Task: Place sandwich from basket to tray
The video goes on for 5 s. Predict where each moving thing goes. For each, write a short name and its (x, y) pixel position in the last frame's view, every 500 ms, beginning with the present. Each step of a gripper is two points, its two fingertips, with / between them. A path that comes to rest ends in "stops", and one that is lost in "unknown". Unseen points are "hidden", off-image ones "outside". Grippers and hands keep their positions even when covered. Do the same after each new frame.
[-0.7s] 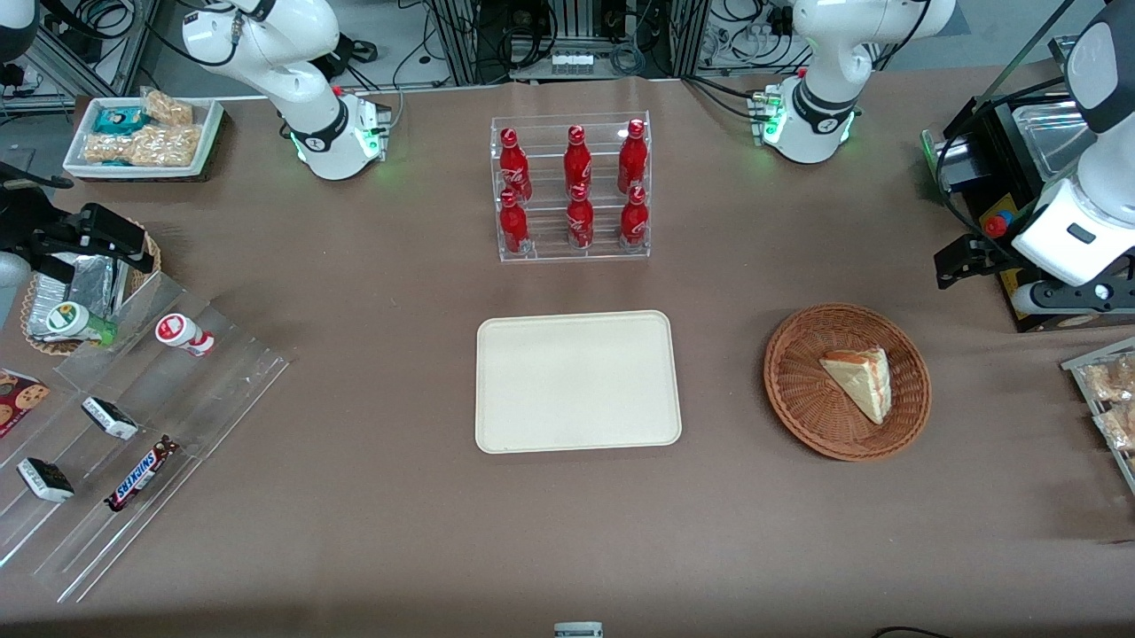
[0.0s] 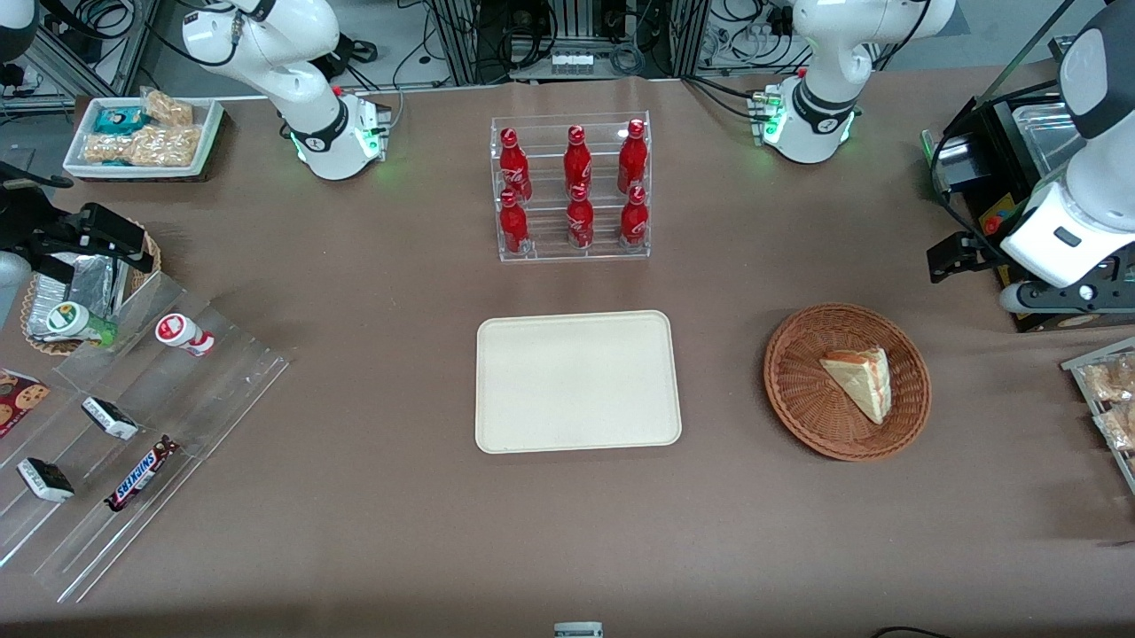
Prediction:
triangular sandwich: (862, 381) (862, 381) (862, 381) (862, 381) (849, 382) (802, 381) (675, 378) (589, 371) (566, 365) stops
gripper: (936, 277)/(1008, 276) (895, 306)/(958, 306) (857, 345)/(908, 332) (855, 378)/(890, 348) (859, 385)/(871, 371) (806, 378)/(813, 373) (672, 364)/(680, 362) (577, 362)/(585, 361) (564, 352)/(574, 350) (545, 364)/(588, 356) (652, 374)/(705, 356)

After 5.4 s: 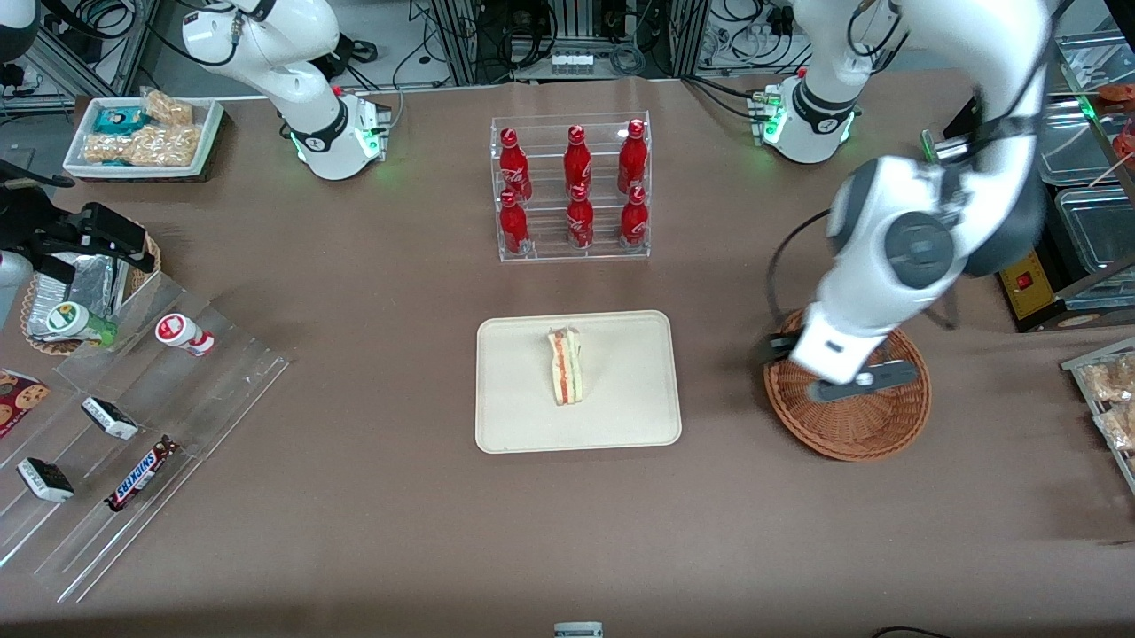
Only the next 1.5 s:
gripper: (774, 361)/(830, 347) (892, 326)/(954, 316) (938, 293)/(1007, 283) unknown

